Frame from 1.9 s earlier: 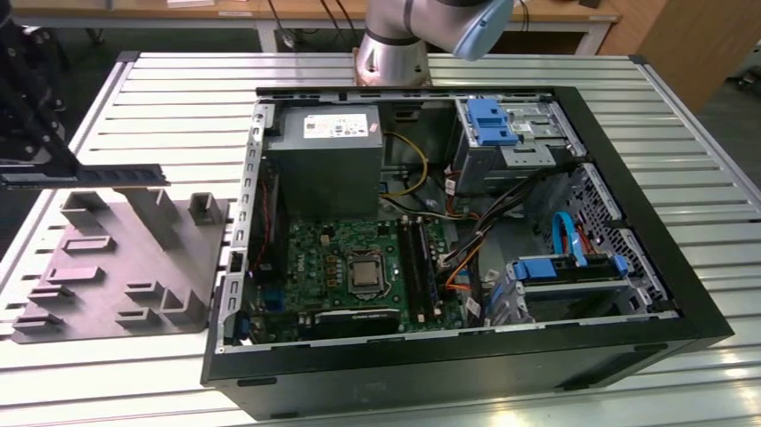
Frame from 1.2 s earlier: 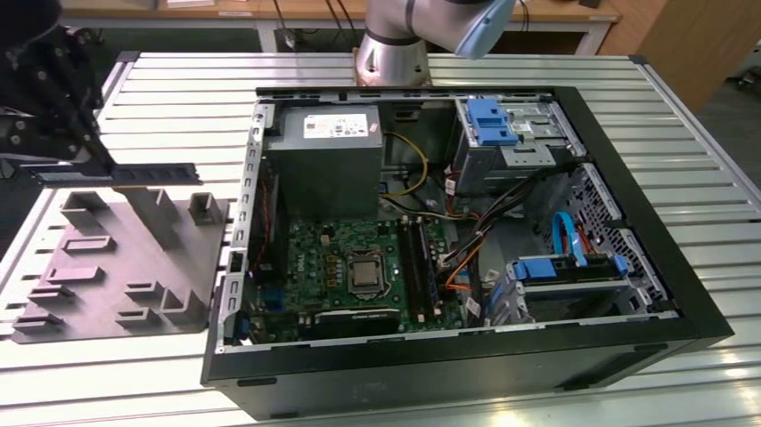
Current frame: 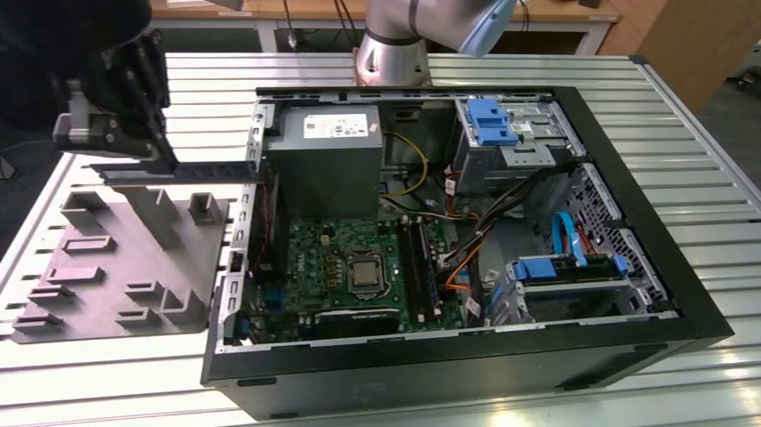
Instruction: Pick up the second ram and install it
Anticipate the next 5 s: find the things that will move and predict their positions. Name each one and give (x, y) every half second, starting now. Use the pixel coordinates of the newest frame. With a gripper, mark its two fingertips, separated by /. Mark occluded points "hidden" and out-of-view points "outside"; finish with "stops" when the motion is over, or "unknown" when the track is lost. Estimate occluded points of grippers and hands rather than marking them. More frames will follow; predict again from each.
blue RAM stick: (177, 173) (203, 172) (230, 172) (256, 171) (282, 169) (308, 169) (334, 168) (355, 167) (360, 168) (361, 169) (365, 173)
gripper: (202, 164)/(201, 166) (228, 165)/(228, 167) (255, 165)/(254, 167) (281, 166)/(281, 168) (307, 166)/(307, 168) (333, 167)/(333, 169) (359, 167)/(359, 169) (382, 168)/(382, 170) (385, 168)/(386, 170) (385, 170)/(385, 172) (387, 174)/(387, 176)

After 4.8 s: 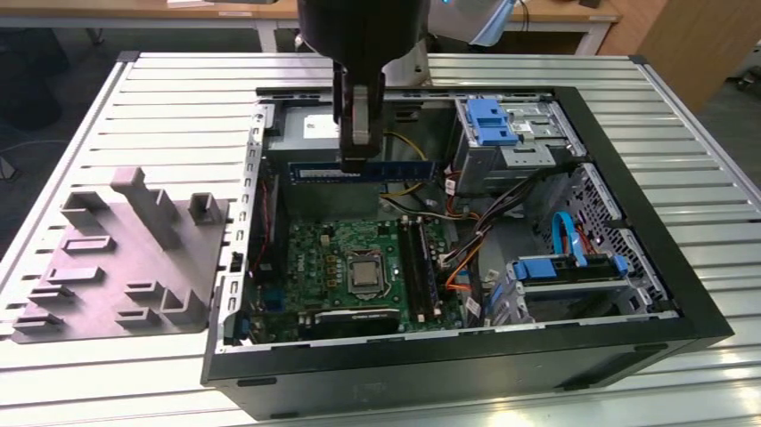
blue RAM stick: (361, 172) (369, 175) (373, 180) (373, 186) (373, 192) (372, 198) (372, 203) (371, 209) (372, 214) stops
gripper: (385, 172)/(385, 174) (393, 176)/(393, 178) (394, 181)/(394, 183) (394, 187)/(394, 189) (394, 193)/(394, 195) (393, 199)/(393, 201) (392, 205)/(393, 207) (392, 210)/(392, 212) (391, 215)/(391, 217) stops

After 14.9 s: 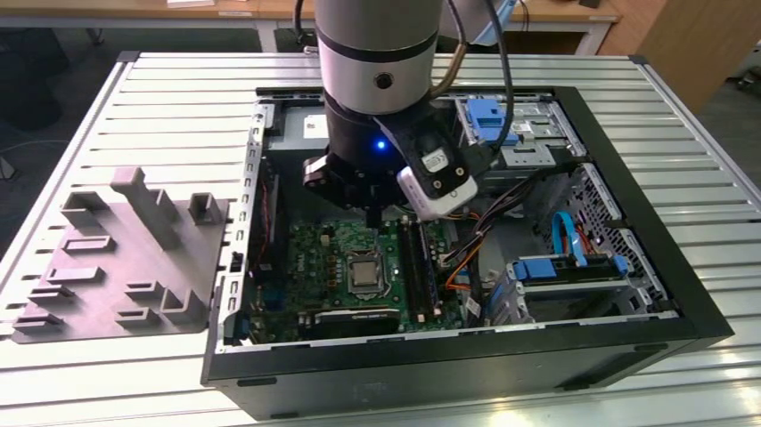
blue RAM stick: (375, 229) (381, 230) (387, 231) (393, 233) (398, 233) (404, 234) (409, 235) stops
gripper: (400, 226)/(398, 226) (404, 227)/(402, 227) (411, 230)/(409, 230) (419, 231)/(416, 231) (427, 233)/(425, 233) (434, 234)/(432, 234) (436, 235)/(434, 235) stops

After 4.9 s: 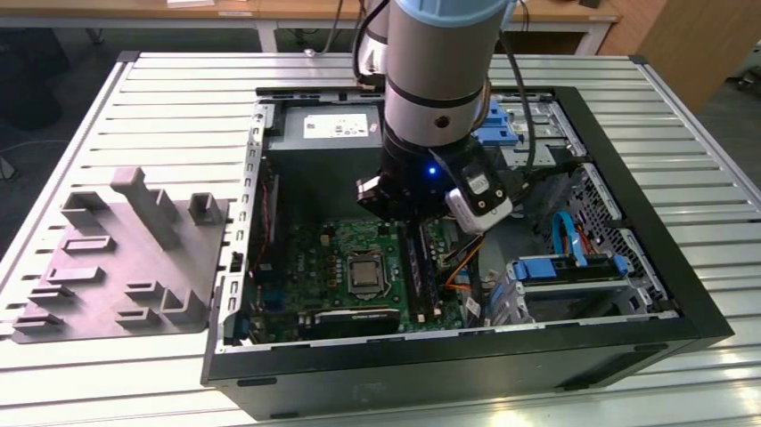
blue RAM stick: (413, 238) (414, 240) (415, 242) (415, 243) (416, 245) (416, 246) (416, 247) (415, 249) stops

